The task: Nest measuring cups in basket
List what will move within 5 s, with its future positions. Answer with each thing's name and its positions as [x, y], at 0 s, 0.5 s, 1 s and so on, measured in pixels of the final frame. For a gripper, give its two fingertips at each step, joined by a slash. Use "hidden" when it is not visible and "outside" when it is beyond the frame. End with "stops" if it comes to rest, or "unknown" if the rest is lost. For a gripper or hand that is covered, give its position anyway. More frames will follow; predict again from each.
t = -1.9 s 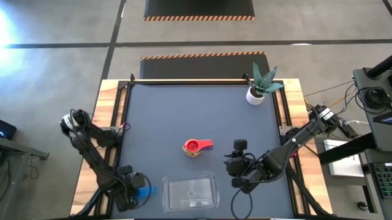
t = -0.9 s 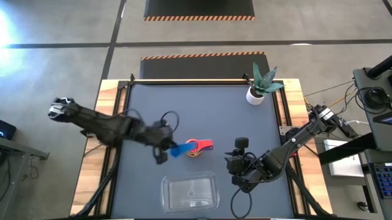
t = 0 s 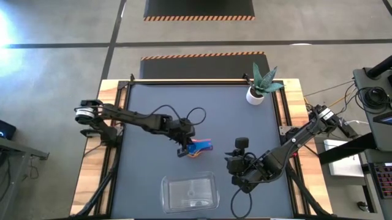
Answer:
robot's left gripper: [192, 144]/[192, 144] [192, 141]/[192, 146] [183, 134]/[184, 141] [164, 145]/[164, 153] [142, 128]/[141, 133] [137, 129]/[136, 133] [137, 130]/[136, 134] [145, 139]/[144, 143] [154, 144]/[153, 147] [164, 152]/[164, 155] [181, 157]/[181, 158]
robot's right gripper: [226, 158]/[226, 154] [226, 158]/[226, 154] [220, 158]/[220, 153] [213, 156]/[213, 143] [206, 151]/[205, 137] [205, 153]/[203, 140] [205, 157]/[204, 144] [205, 158]/[204, 145] [202, 154]/[199, 141] [205, 140]/[204, 130] [208, 139]/[208, 139]

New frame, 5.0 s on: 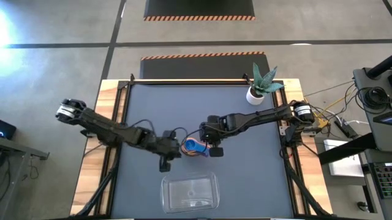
blue measuring cup: [194, 147] [195, 146] [196, 146] [198, 144] [198, 143] [198, 143] [198, 143] [198, 143] [199, 143] stops
stack of colorful measuring cups: [194, 148] [195, 148] [196, 148] [196, 146] [197, 144] [197, 144] [197, 144] [197, 144] [198, 144] [200, 142] [200, 141]
robot's left gripper: [181, 157]/[181, 158] [182, 158]/[182, 158] [187, 156]/[187, 156] [192, 154]/[192, 154] [192, 150]/[192, 150] [189, 149]/[189, 149] [191, 152]/[191, 152] [196, 153]/[196, 153] [200, 154]/[200, 154] stops
robot's right gripper: [208, 139]/[208, 139] [208, 141]/[208, 141] [207, 142]/[207, 142] [206, 142]/[206, 142] [206, 142]/[206, 142] [205, 143]/[205, 143] [205, 144]/[205, 144] [206, 149]/[206, 149] [207, 150]/[207, 150] [208, 144]/[208, 144] [217, 136]/[217, 136]

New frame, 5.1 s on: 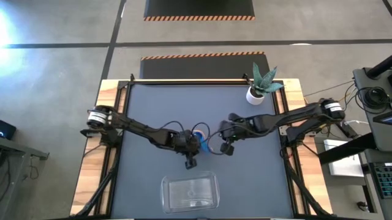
robot's left gripper: [199, 153]/[199, 153] [186, 142]/[186, 142] [174, 139]/[174, 139] stops
robot's right gripper: [218, 135]/[218, 135] [214, 139]/[214, 139] [211, 144]/[211, 144] [211, 151]/[212, 145] [204, 153]/[210, 139] [202, 150]/[209, 136] [202, 151]/[208, 137] [201, 152]/[207, 139] [200, 150]/[205, 138] [201, 151]/[204, 144] [202, 150]/[204, 146]

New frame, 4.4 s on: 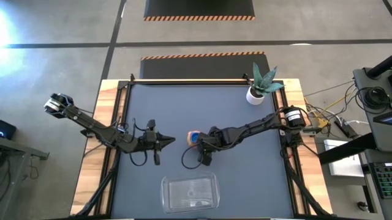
blue measuring cup: [198, 140] [197, 141] [196, 142] [195, 143] [197, 141] [197, 141] [197, 141] [197, 141] [198, 144] [198, 147] [193, 168]
stack of colorful measuring cups: [197, 141] [196, 142] [195, 143] [194, 144] [195, 142] [196, 142] [195, 142] [195, 142] [196, 146] [196, 149] [189, 171]
robot's left gripper: [175, 139]/[175, 139] [175, 139]/[175, 139] [176, 133]/[176, 133] [178, 128]/[178, 128] stops
robot's right gripper: [201, 151]/[204, 143] [202, 150]/[204, 146] [202, 150]/[204, 146] [202, 150]/[204, 146] [204, 151]/[206, 145] [202, 151]/[204, 143] [204, 147]/[205, 142] [205, 147]/[207, 142] [205, 148]/[207, 143] [206, 155]/[207, 150] [201, 175]/[202, 169]

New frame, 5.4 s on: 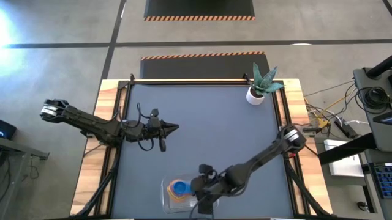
robot's left gripper: [179, 126]/[179, 126] [179, 128]/[179, 128] [180, 128]/[180, 128] [179, 128]/[179, 128] [171, 128]/[171, 128] [153, 122]/[153, 122] [148, 124]/[148, 124] [151, 134]/[151, 134] [153, 142]/[153, 142] stops
robot's right gripper: [195, 193]/[195, 187] [198, 194]/[198, 187] [200, 199]/[201, 185] [212, 203]/[210, 192] [235, 181]/[235, 180] [251, 160]/[251, 160] [251, 147]/[251, 146] [255, 145]/[255, 145] [257, 152]/[257, 152] [258, 157]/[258, 157] [258, 157]/[258, 157]

